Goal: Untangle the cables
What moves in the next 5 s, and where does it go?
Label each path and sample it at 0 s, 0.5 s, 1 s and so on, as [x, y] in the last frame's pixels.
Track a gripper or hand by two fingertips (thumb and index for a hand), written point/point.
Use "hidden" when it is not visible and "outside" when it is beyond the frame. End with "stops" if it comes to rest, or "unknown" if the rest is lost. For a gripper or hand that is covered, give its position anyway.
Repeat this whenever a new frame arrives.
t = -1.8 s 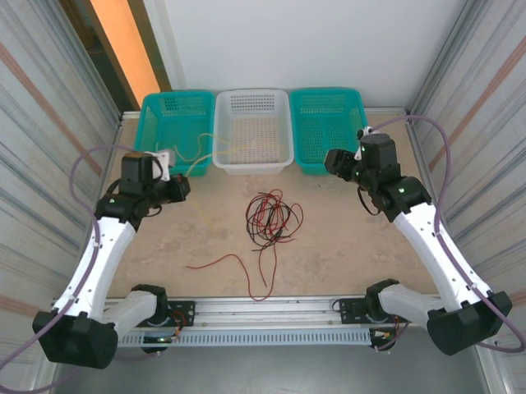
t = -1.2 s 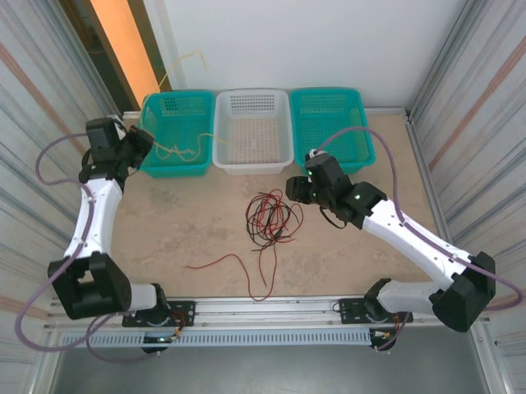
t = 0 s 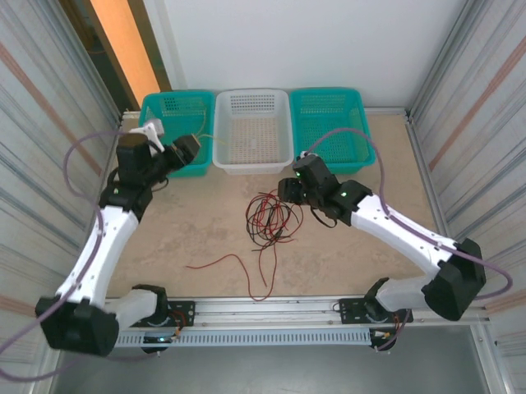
short black cable: [269, 209] [269, 209] [269, 209] [269, 209] [266, 207] [257, 194] [261, 170] [266, 172] [263, 190] [265, 185] [265, 185]
robot's left gripper: [180, 149]/[195, 141] [214, 212]/[227, 211] [228, 216]/[239, 215] [228, 217]/[239, 216] [229, 217]/[240, 217] [236, 206]/[249, 206] [238, 201]/[245, 201] [238, 175]/[238, 175] [229, 167]/[229, 167] [213, 150]/[213, 150] [216, 175]/[217, 175]
robot's right gripper: [283, 188]/[300, 188] [277, 213]/[292, 215] [291, 213]/[299, 214] [277, 200]/[288, 199] [284, 203]/[284, 203] [267, 184]/[267, 184] [277, 161]/[278, 161] [288, 156]/[288, 156] [281, 155]/[301, 152] [269, 166]/[291, 160] [256, 182]/[273, 181]

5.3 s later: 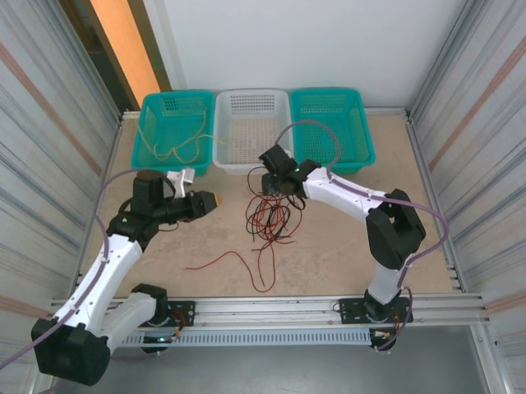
short black cable: [265, 185] [265, 185] [259, 168] [254, 149] [339, 80] [332, 127] [331, 130] stops
robot's left gripper: [217, 203]/[221, 201] [218, 227]/[230, 224] [222, 212]/[235, 209] [224, 186]/[239, 184] [219, 210]/[234, 208] [223, 229]/[238, 230] [227, 251]/[242, 254] [240, 245]/[250, 247] [254, 253]/[262, 256] [227, 240]/[235, 241] [219, 230]/[227, 230]
robot's right gripper: [269, 185]/[285, 184] [282, 184]/[287, 183] [263, 175]/[263, 175] [273, 148]/[274, 148] [350, 88]/[350, 88] [343, 114]/[356, 121] [301, 161]/[316, 164] [281, 212]/[294, 213] [290, 209]/[301, 212] [261, 226]/[265, 226] [265, 237]/[271, 237]

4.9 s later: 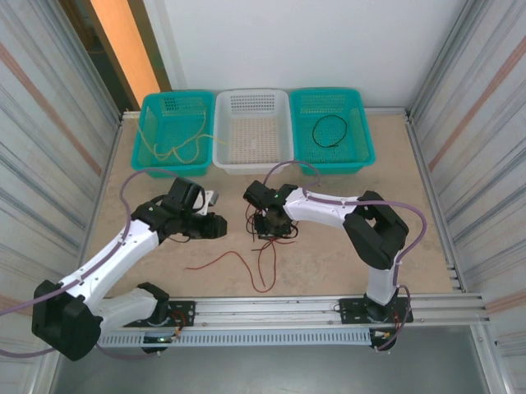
short red cable: [243, 262] [243, 262] [243, 262] [243, 262] [242, 251] [247, 228] [257, 212] [264, 206] [250, 165] [229, 102] [235, 100]
robot's left gripper: [219, 230]/[227, 230] [218, 231]/[225, 230] [218, 232]/[225, 232] [218, 232]/[225, 232] [217, 231]/[229, 231] [245, 214]/[256, 223] [266, 215]/[274, 224] [274, 221]/[276, 223] [260, 180]/[261, 180] [257, 101]/[258, 101] [244, 112]/[266, 109]
robot's right gripper: [264, 235]/[269, 235] [267, 235]/[275, 234] [268, 235]/[274, 235] [272, 235]/[275, 235] [267, 223]/[267, 223] [261, 175]/[262, 175] [270, 150]/[270, 150] [279, 140]/[279, 140] [303, 142]/[320, 146] [327, 189]/[342, 196] [331, 191]/[346, 198]

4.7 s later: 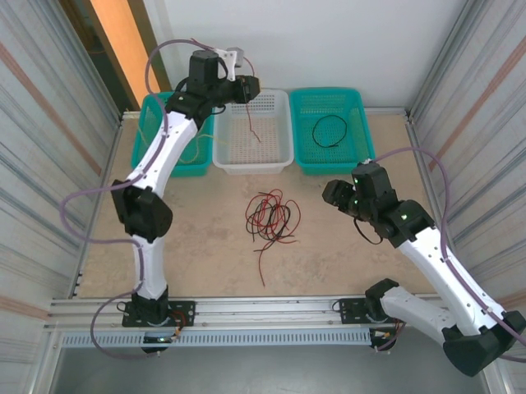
short red cable: [234, 82] [236, 115] [238, 135] stops
black cable: [268, 221] [268, 221] [268, 221] [268, 221] [268, 221] [268, 221] [268, 221] [268, 221] [268, 221] [264, 214] [258, 197]
robot's left gripper: [252, 85]/[259, 85] [242, 127]/[265, 126] [221, 159]/[241, 163] [224, 215]/[237, 215] [252, 226]/[258, 226] [257, 230]/[269, 230] [256, 231]/[264, 232] [258, 229]/[266, 230] [260, 228]/[265, 229] [262, 218]/[263, 218] [250, 178]/[250, 178]
robot's right gripper: [329, 190]/[343, 197] [330, 190]/[345, 197] [299, 199]/[311, 203] [282, 211]/[289, 213] [278, 213]/[284, 214] [277, 211]/[283, 212] [277, 210]/[283, 211] [278, 208]/[284, 210] [279, 207]/[284, 208] [276, 200]/[287, 202] [265, 194]/[281, 196]

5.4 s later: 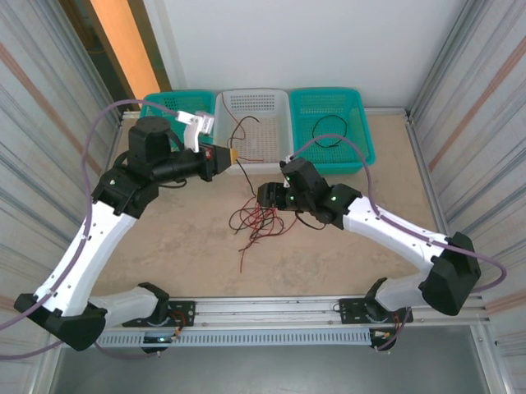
black cable: [247, 168] [246, 163] [245, 158] [246, 164] [245, 174] [246, 185] [285, 150] [321, 133] [335, 147] stops
robot's left gripper: [236, 154]/[236, 154] [212, 120]/[213, 120] [217, 127]/[217, 127] [232, 164]/[232, 164] [233, 165]/[233, 165] [231, 162]/[231, 162] [220, 163]/[230, 161] [207, 180]/[224, 177] [213, 189]/[226, 184] [241, 216]/[253, 218] [243, 222]/[249, 223]
robot's right gripper: [260, 195]/[276, 196] [258, 209]/[271, 210] [274, 188]/[293, 187] [261, 186]/[280, 180] [253, 190]/[270, 183] [261, 186]/[261, 186] [281, 166]/[281, 166] [340, 104]/[340, 104] [333, 123]/[346, 126] [314, 176]/[328, 179] [288, 209]/[299, 211]

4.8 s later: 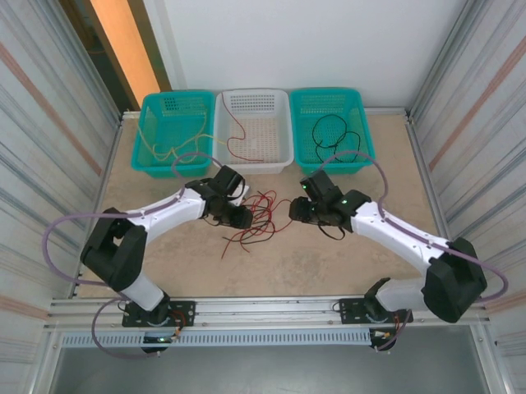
long red cable: [261, 213] [261, 213] [261, 213] [261, 213] [262, 211] [265, 192] [267, 173] [263, 163] [261, 161] [253, 150] [253, 148]
long black cable: [250, 225] [250, 225] [250, 225] [250, 225] [250, 225] [253, 223] [258, 222] [262, 226] stops
human hand: outside outside outside [99, 72]/[101, 77] [90, 53]/[93, 56] outside outside outside outside outside outside
robot's left gripper: [241, 222]/[249, 224] [247, 215]/[247, 215] [245, 192]/[250, 194] [242, 209]/[254, 211] [249, 211]/[251, 212] [253, 187]/[254, 188] [250, 189]/[250, 189] [244, 179]/[244, 179] [233, 166]/[233, 166] [219, 154]/[219, 155] [219, 154]/[219, 155]
robot's right gripper: [294, 211]/[307, 213] [284, 203]/[296, 205] [278, 199]/[293, 200] [280, 194]/[296, 196] [281, 196]/[297, 198] [281, 195]/[298, 197] [278, 178]/[297, 181] [281, 177]/[295, 180] [292, 186]/[301, 190] [291, 206]/[305, 212] [285, 178]/[301, 182]

